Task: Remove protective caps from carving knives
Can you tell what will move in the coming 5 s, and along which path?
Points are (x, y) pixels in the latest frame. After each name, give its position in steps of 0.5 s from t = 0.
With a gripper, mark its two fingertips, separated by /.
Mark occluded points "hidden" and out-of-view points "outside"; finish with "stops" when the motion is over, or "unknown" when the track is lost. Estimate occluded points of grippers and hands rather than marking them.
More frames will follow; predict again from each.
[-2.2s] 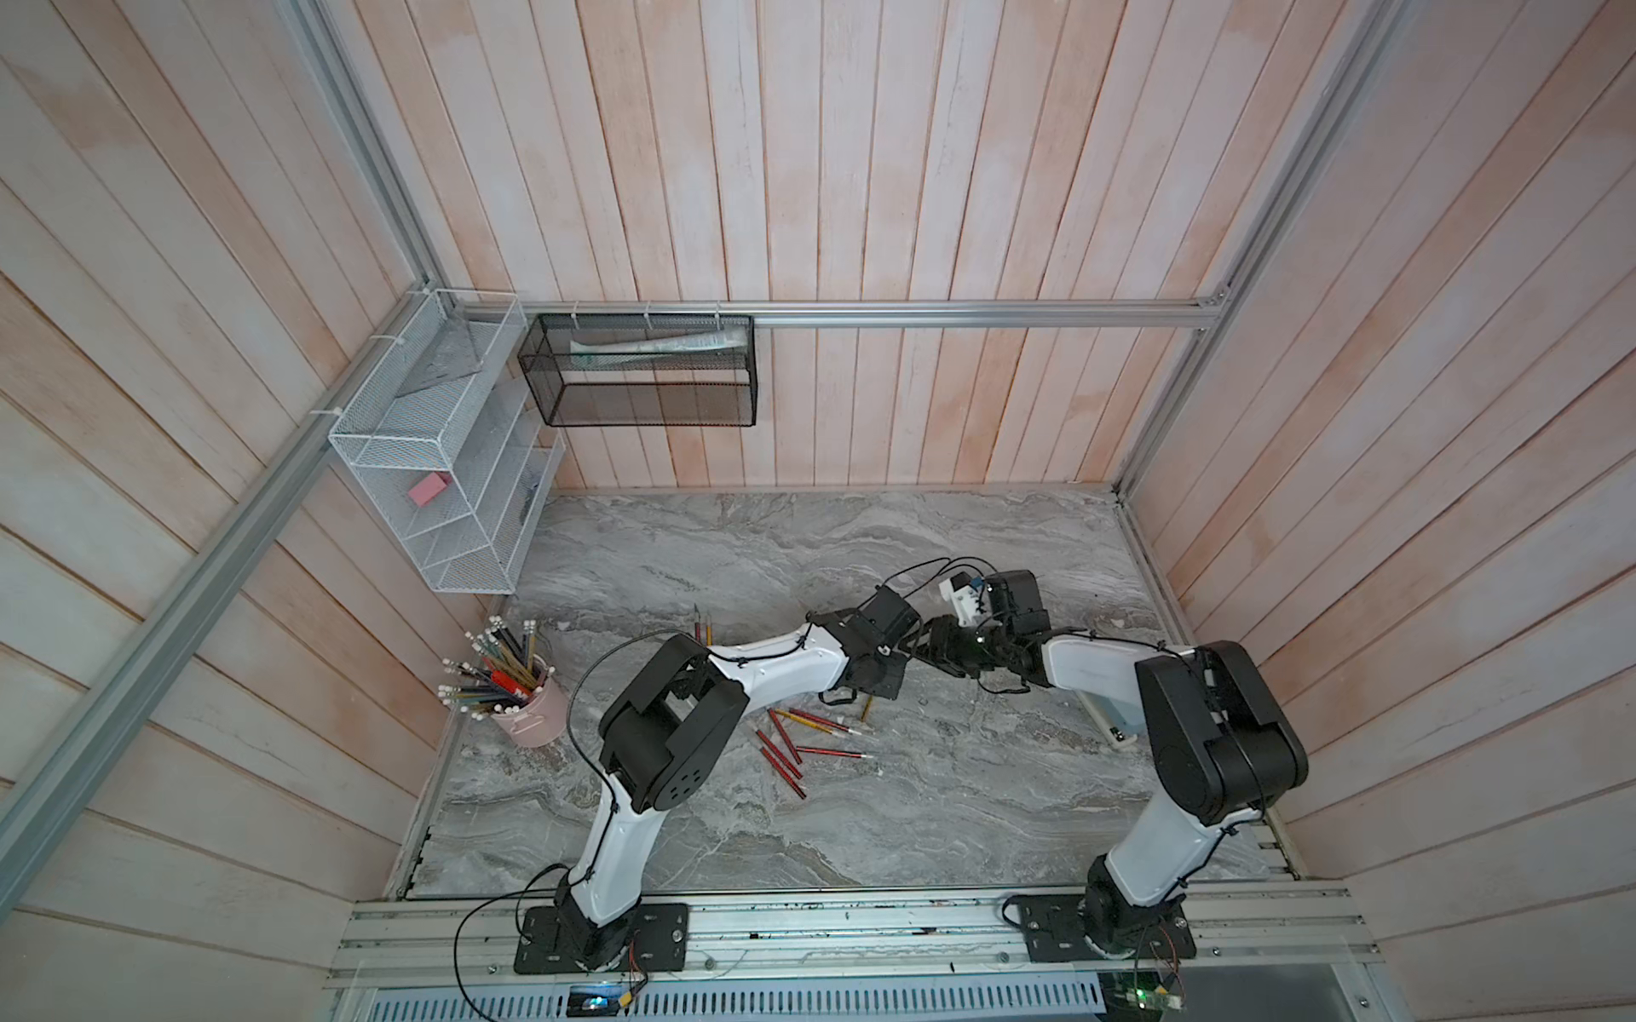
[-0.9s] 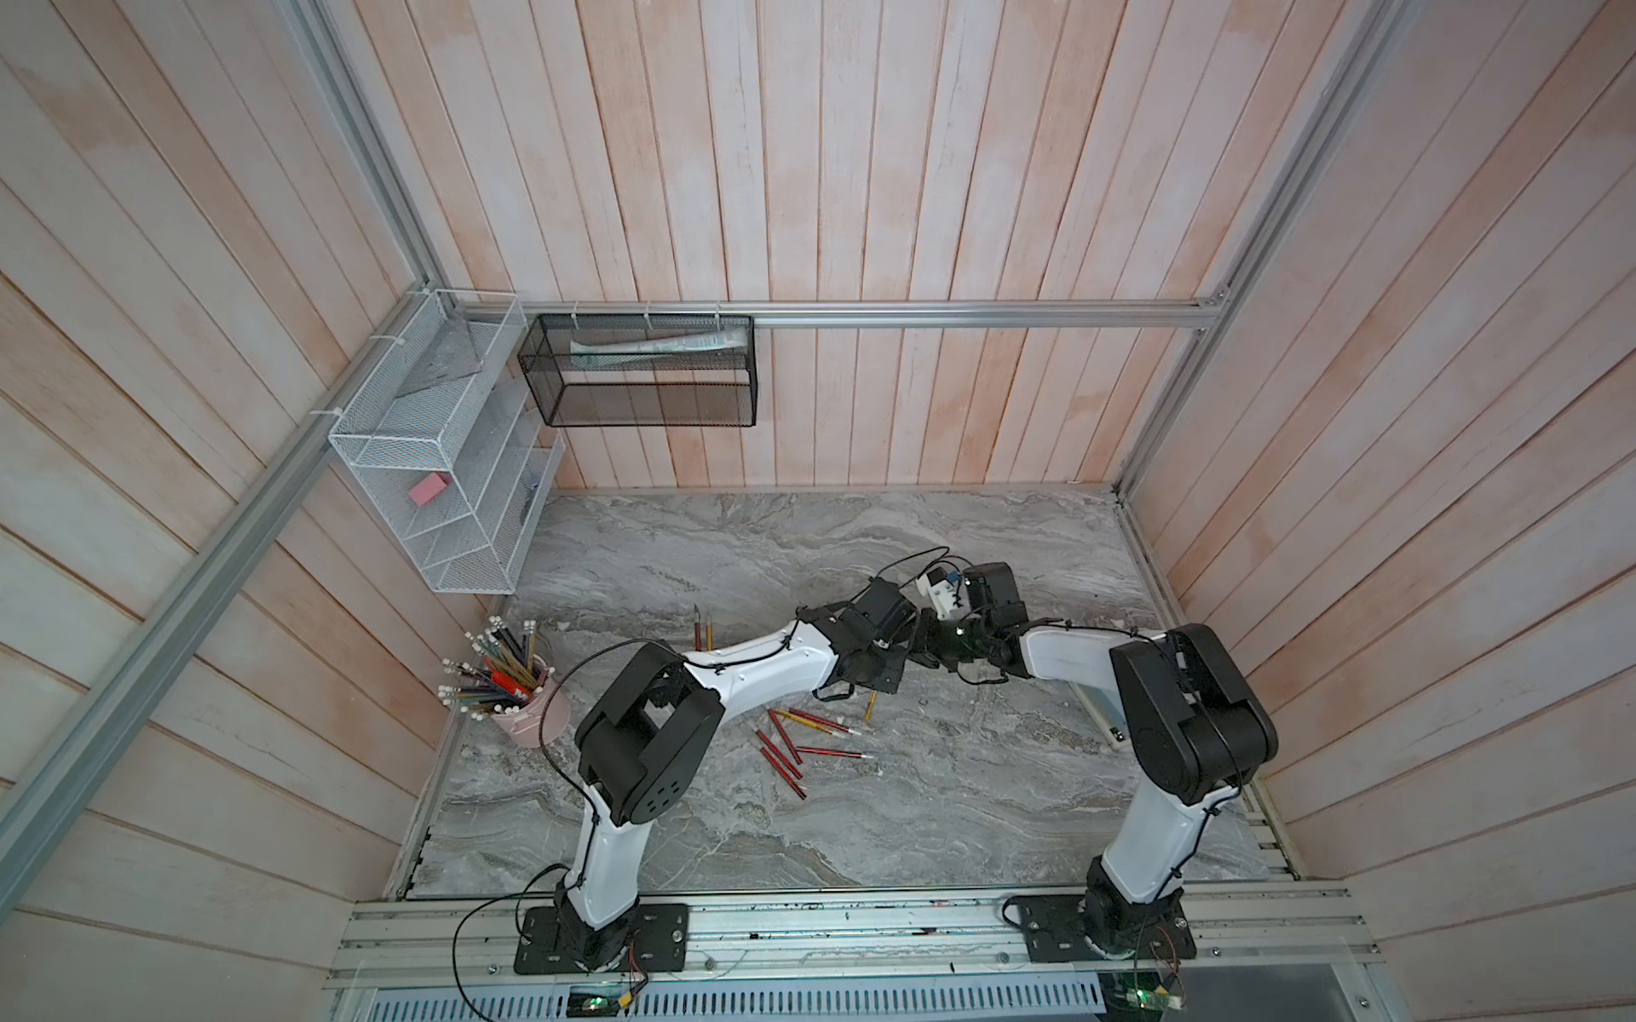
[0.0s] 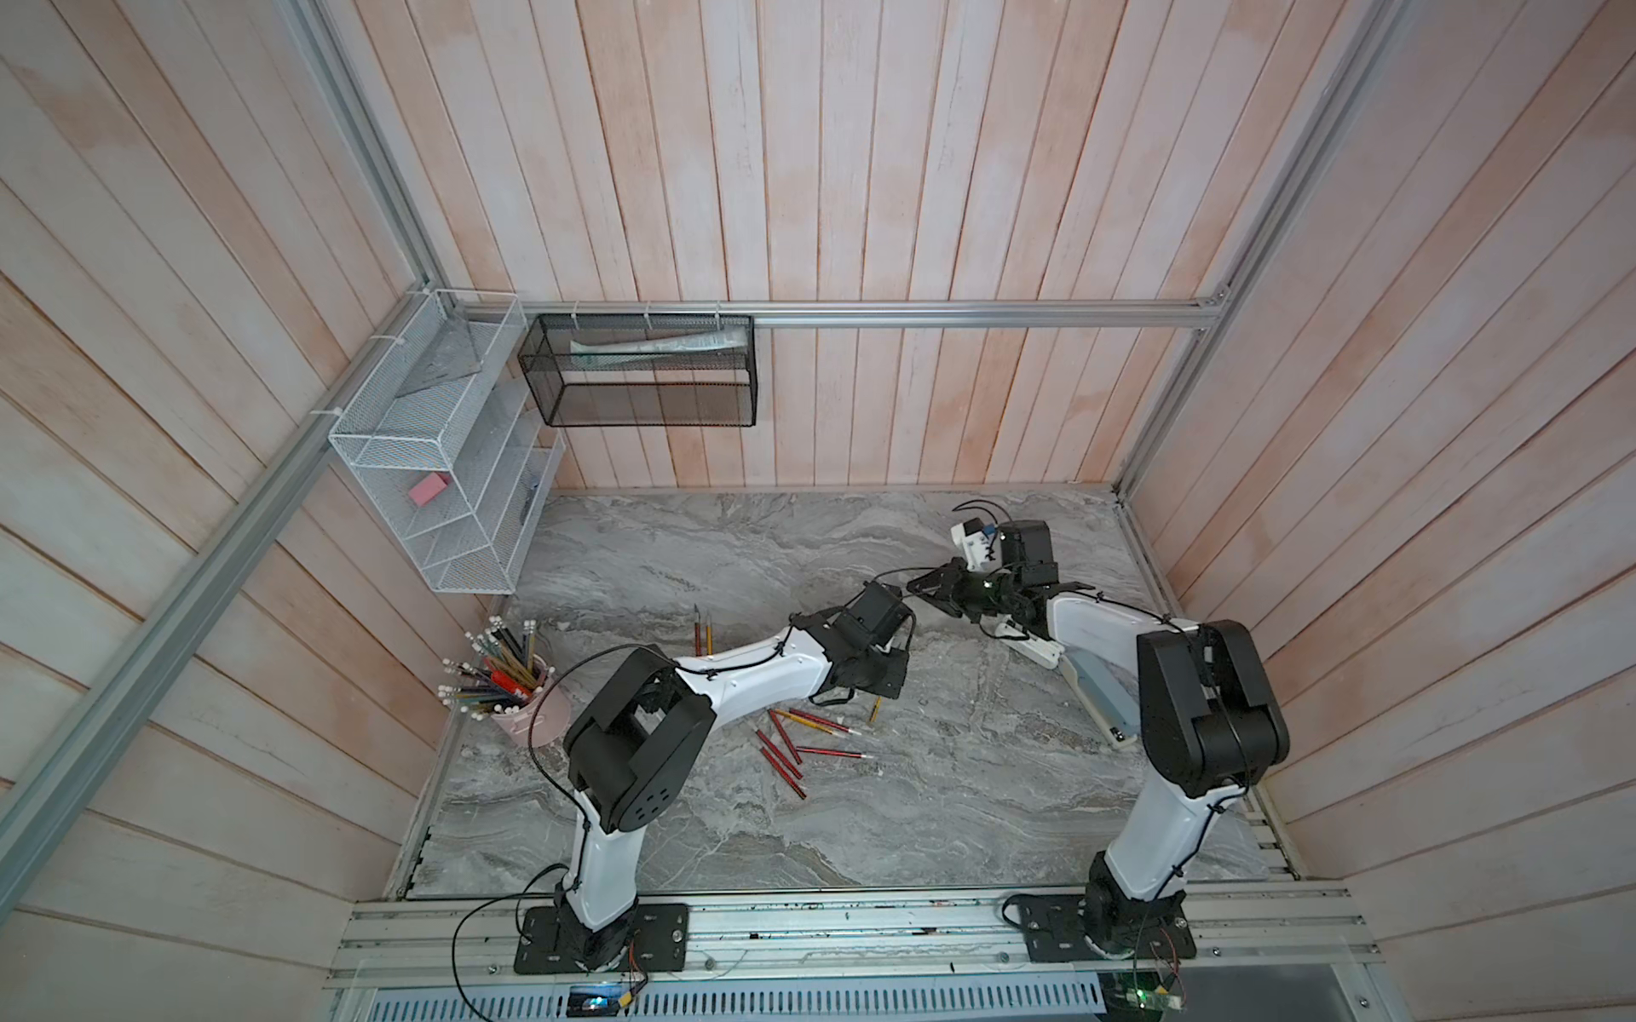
gold carving knife: (887, 680) (864, 669) (805, 641) (790, 640) (773, 638) (754, 637) (737, 637) stops
robot's left gripper: (887, 672)/(890, 673) (864, 666)/(867, 667) (806, 630)/(808, 630) (784, 623)/(787, 623) (776, 629)/(779, 629) (762, 632)/(765, 632) (733, 624)/(735, 624) (722, 628)/(736, 627) (720, 624)/(738, 622) (766, 618)/(767, 618) (797, 644)/(798, 644)
robot's right gripper: (907, 587)/(910, 589) (932, 603)/(936, 605) (978, 654)/(984, 656) (991, 685)/(997, 686) (986, 684)/(1002, 688) (993, 673)/(1013, 678) (999, 661)/(1020, 666) (998, 661)/(1020, 667) (987, 663)/(1008, 669) (917, 687)/(918, 687) (877, 724)/(878, 724)

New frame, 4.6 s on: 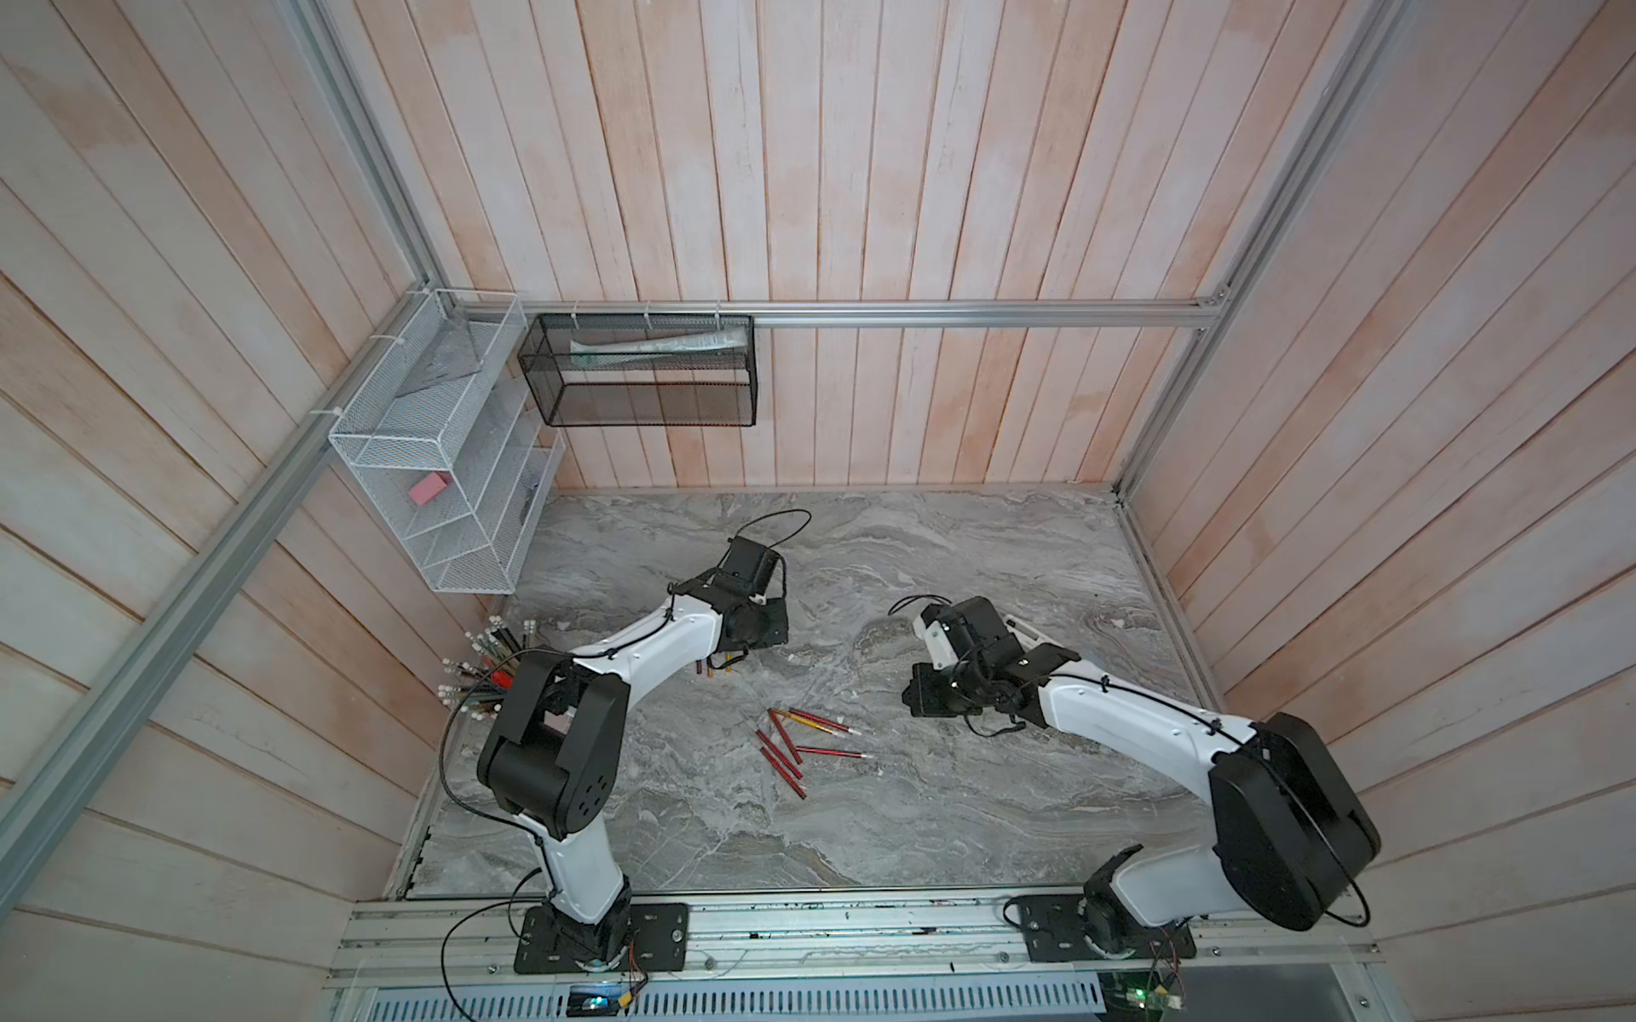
robot's left gripper: (770, 631)/(771, 631) (802, 649)/(803, 649) (809, 660)/(810, 660) (811, 669)/(813, 669) (824, 679)/(825, 679) (827, 682)/(838, 682) (811, 683)/(832, 684) (809, 687)/(833, 691) (817, 684)/(835, 689) stops
robot's right gripper: (904, 698)/(905, 698) (876, 728)/(876, 728) (865, 739)/(866, 739) (864, 733)/(865, 733) (873, 696)/(873, 696) (871, 679)/(872, 679) (872, 675)/(873, 675) (873, 671)/(874, 672) (874, 670)/(875, 670) (875, 672)/(875, 672) (865, 652)/(878, 656)

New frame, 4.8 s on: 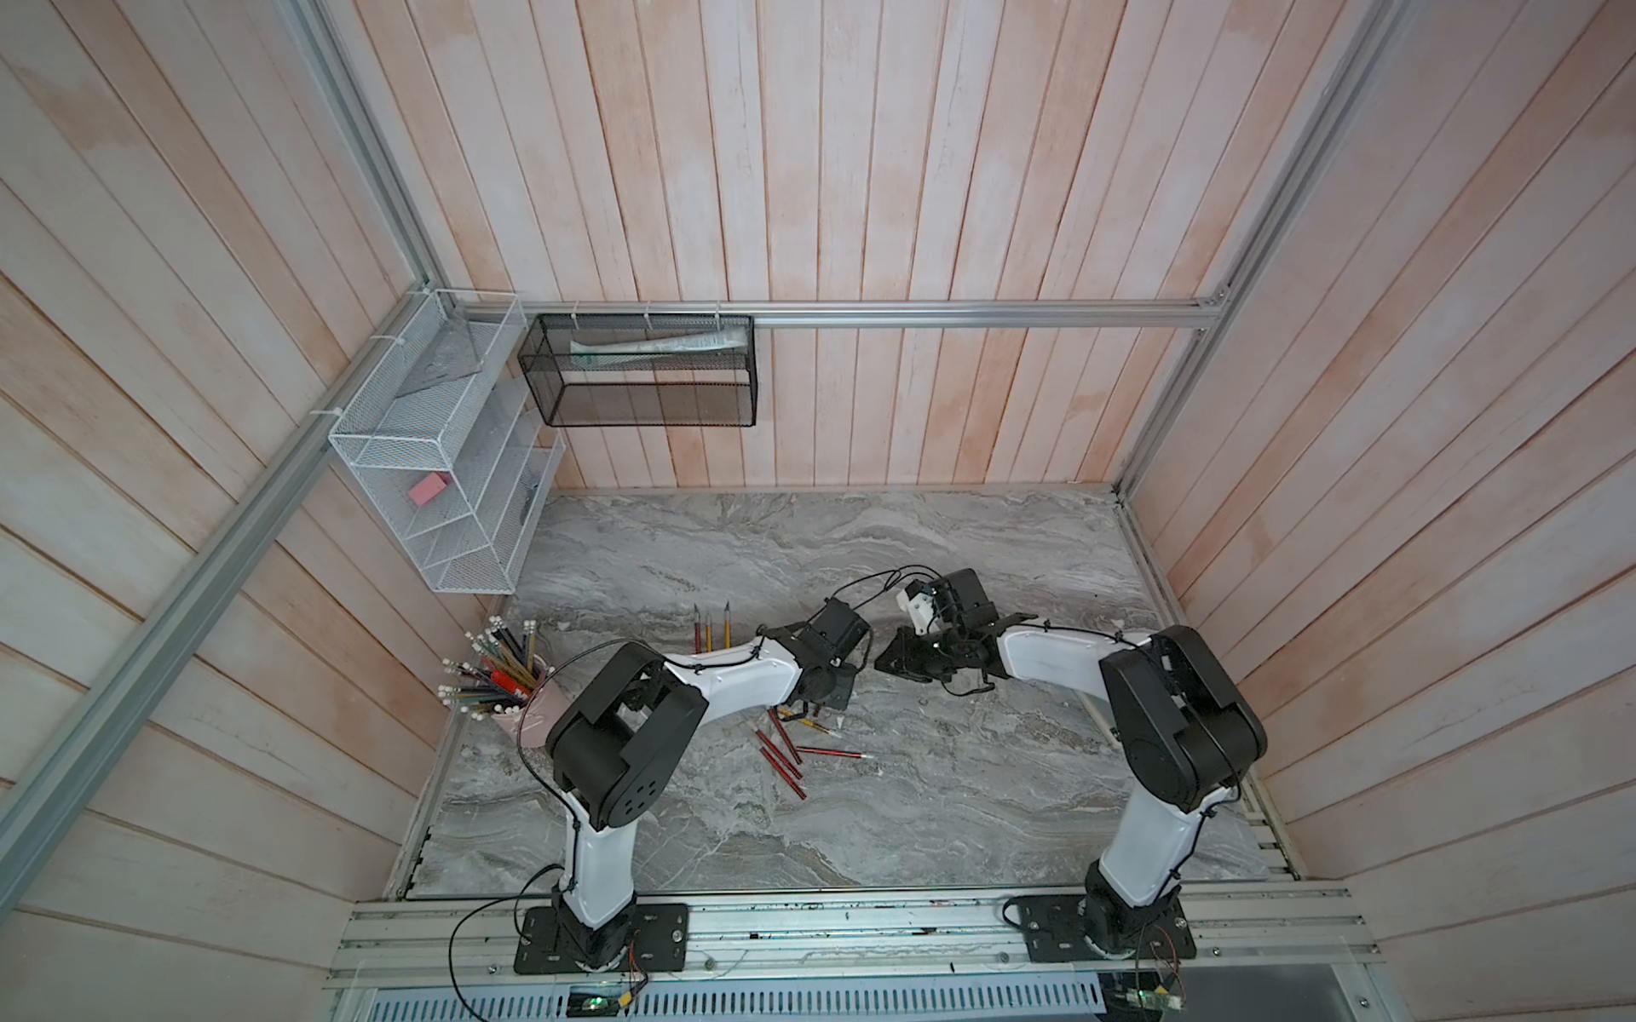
red carving knife: (818, 700) (825, 689) (833, 680) (836, 680) (836, 680) (838, 680) (838, 680) (838, 680) (824, 671) (802, 656) (798, 654)
robot's left gripper: (826, 685)/(829, 685) (831, 687)/(833, 687) (837, 679)/(839, 680) (838, 684)/(840, 685) (836, 684)/(838, 685) (838, 683)/(841, 684) (840, 681)/(843, 682) (841, 687)/(844, 688) (828, 679)/(831, 679) (801, 658)/(803, 659) (799, 658)/(801, 658)
robot's right gripper: (875, 665)/(881, 666) (857, 647)/(873, 653) (850, 647)/(863, 653) (847, 643)/(854, 646) (844, 638)/(847, 641) (843, 637)/(847, 641) (847, 633)/(850, 635) (874, 589)/(876, 591) (926, 632)/(930, 633) (922, 665)/(926, 666) (930, 671)/(938, 672)

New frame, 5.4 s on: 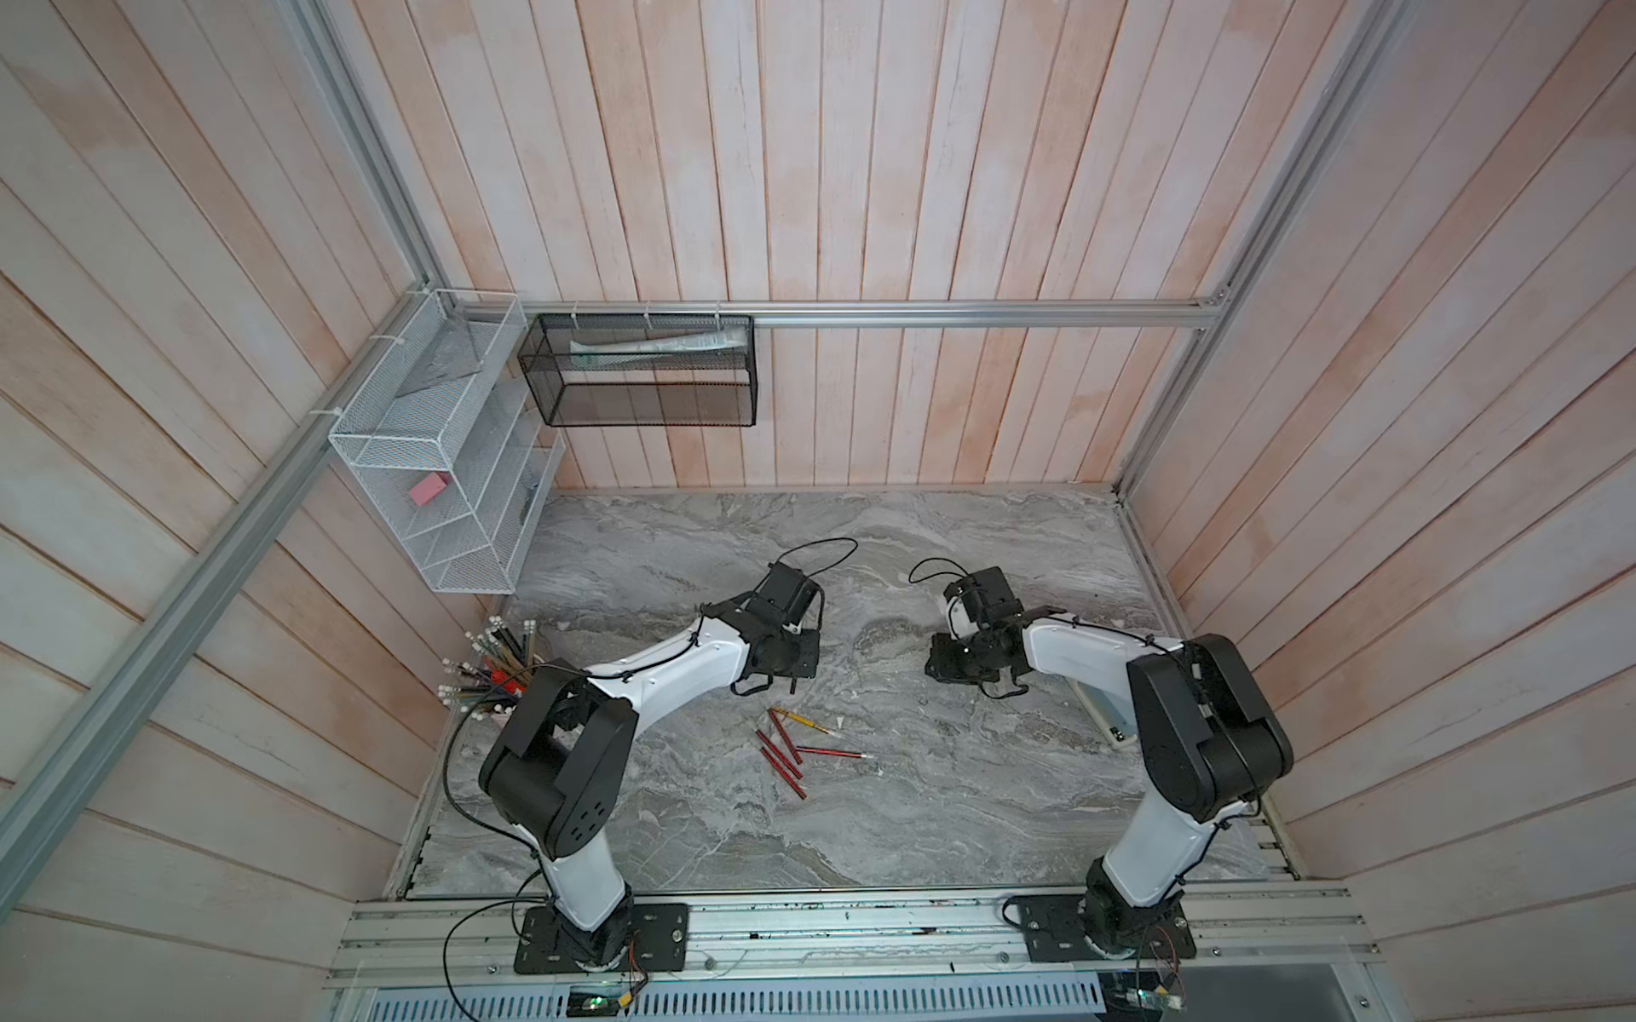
red carving knife: (798, 654) (790, 641) (770, 632) (756, 630) (749, 631) (749, 631) (749, 631) (749, 631) hidden hidden hidden
robot's left gripper: (798, 657)/(800, 657) (791, 644)/(794, 644) (764, 631)/(767, 631) (751, 631)/(753, 631) (745, 633)/(753, 634) (742, 626)/(755, 626) (749, 619)/(751, 619) (780, 635)/(781, 635) (789, 642)/(790, 642) (791, 652)/(793, 652) (798, 666)/(799, 666)
robot's right gripper: (927, 671)/(940, 672) (926, 670)/(944, 672) (931, 650)/(949, 652) (935, 648)/(951, 651) (935, 649)/(951, 652) (935, 654)/(952, 657) (902, 686)/(902, 685) (860, 732)/(861, 732) (834, 737)/(835, 737) (829, 743)/(830, 743) (846, 721)/(847, 721)

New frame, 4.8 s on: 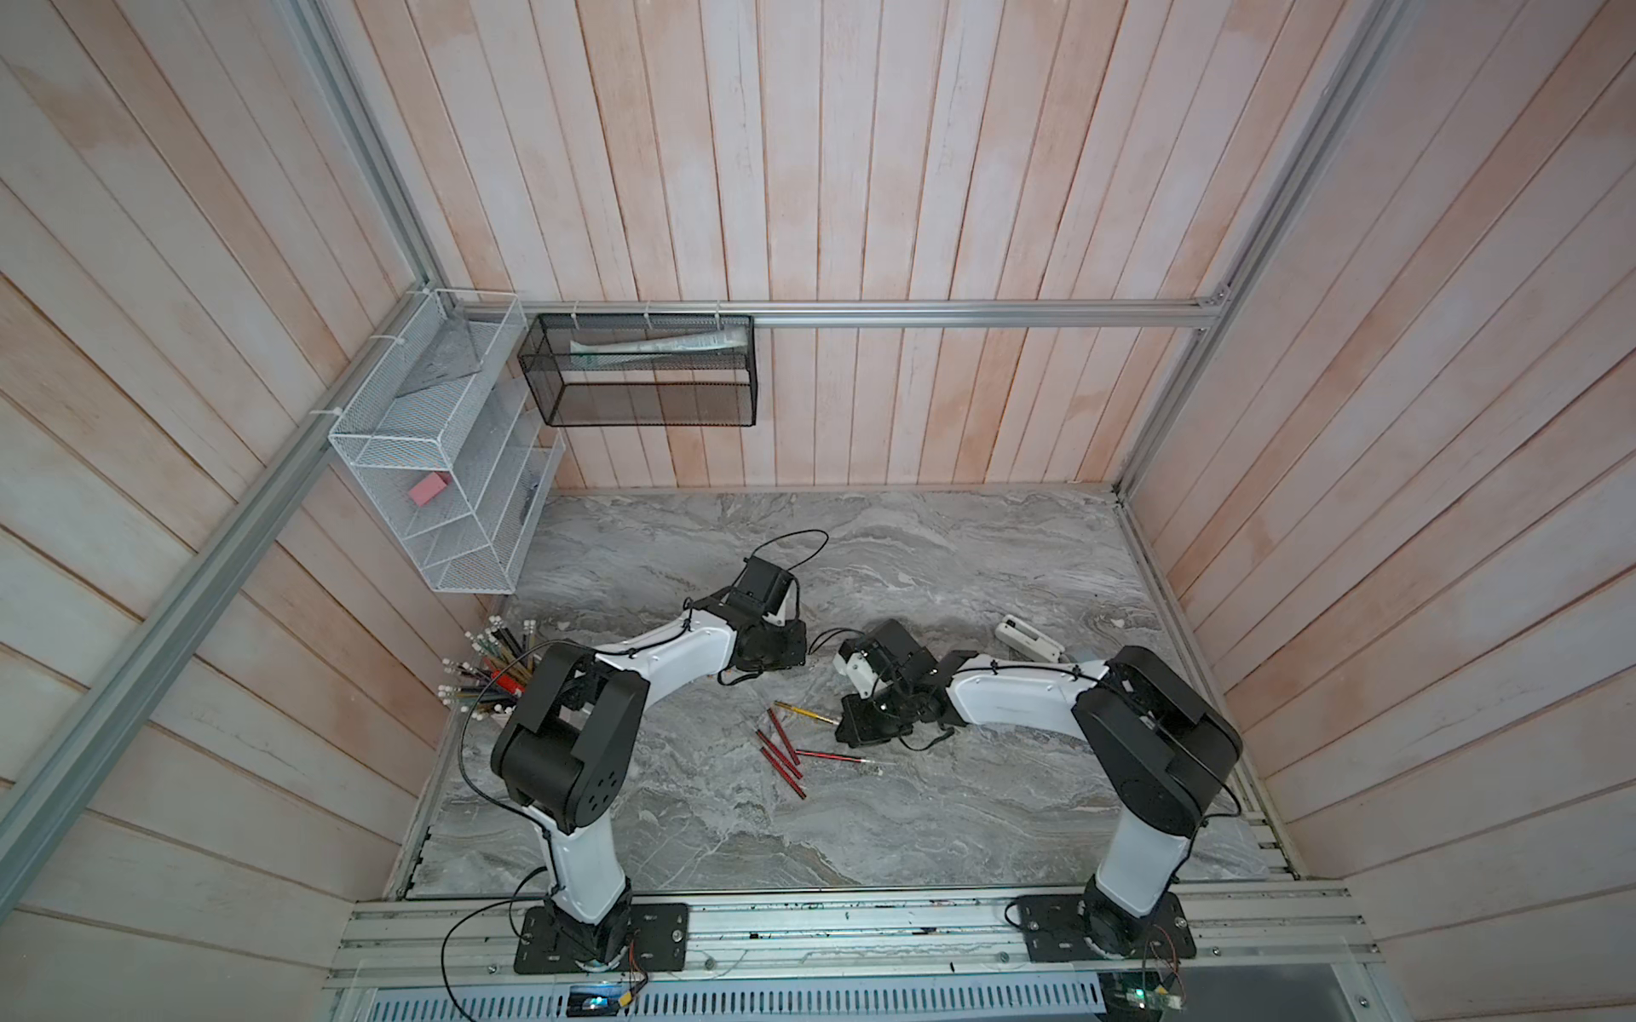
gold carving knife: (810, 713) (826, 687) (824, 689) (828, 688) (828, 690) (832, 685) stops
robot's left gripper: (795, 655)/(796, 655) (809, 672)/(809, 672) (820, 680)/(821, 680) (810, 677)/(826, 678) (818, 689)/(839, 691) (826, 682)/(829, 682) stops
robot's right gripper: (837, 737)/(838, 737) (854, 699)/(854, 699) (847, 665)/(848, 665) (847, 666)/(847, 666) (853, 670)/(853, 670) (858, 665)/(858, 665) (853, 645)/(868, 651) (849, 638)/(860, 643) (849, 636)/(852, 637) (869, 608)/(871, 610) (902, 614)/(906, 616)

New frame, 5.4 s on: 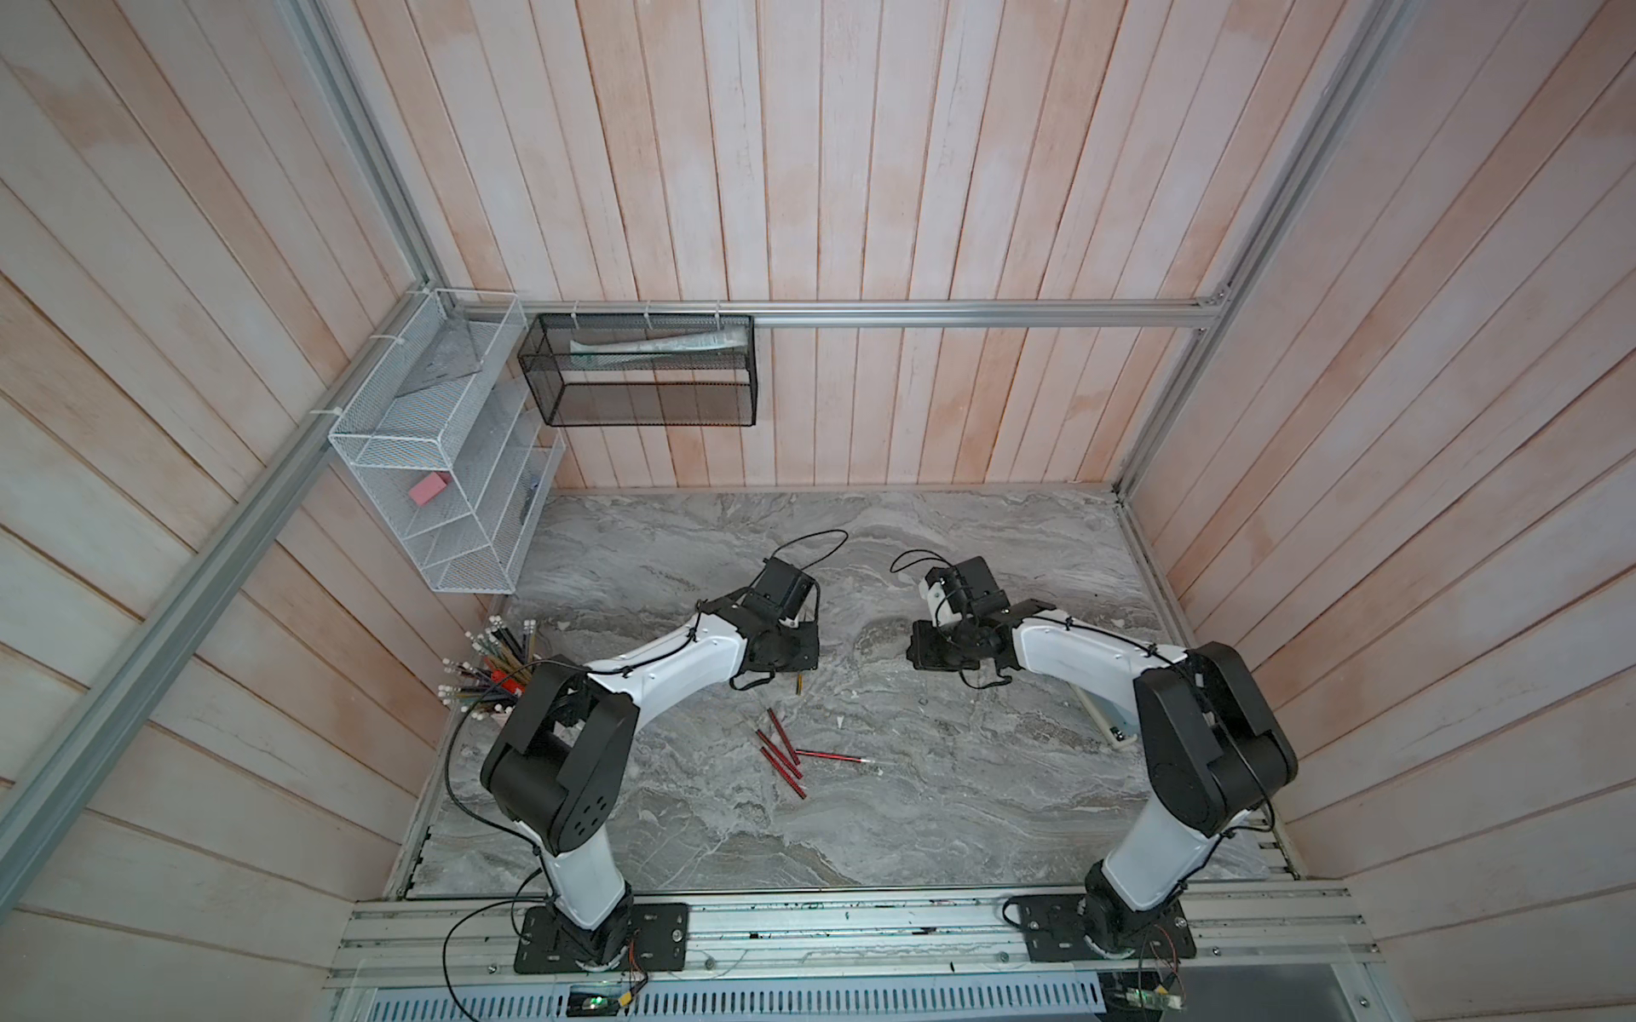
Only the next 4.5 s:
gold carving knife: (803, 654) (795, 646) (793, 645) (785, 639) (776, 635) stops
robot's left gripper: (801, 654)/(804, 654) (795, 646)/(798, 646) (795, 644)/(798, 644) (789, 638)/(791, 638) (778, 629)/(781, 629) (774, 626)/(776, 627) (769, 628)/(777, 629) (767, 617)/(779, 617) (795, 636)/(796, 636) (812, 676)/(813, 676)
robot's right gripper: (910, 654)/(915, 655) (908, 680)/(913, 680) (901, 681)/(912, 681) (900, 669)/(916, 669) (915, 652)/(930, 654) (917, 657)/(933, 659) (919, 659)/(934, 662) (920, 662)/(937, 665) (888, 725)/(889, 725) (877, 797)/(877, 797)

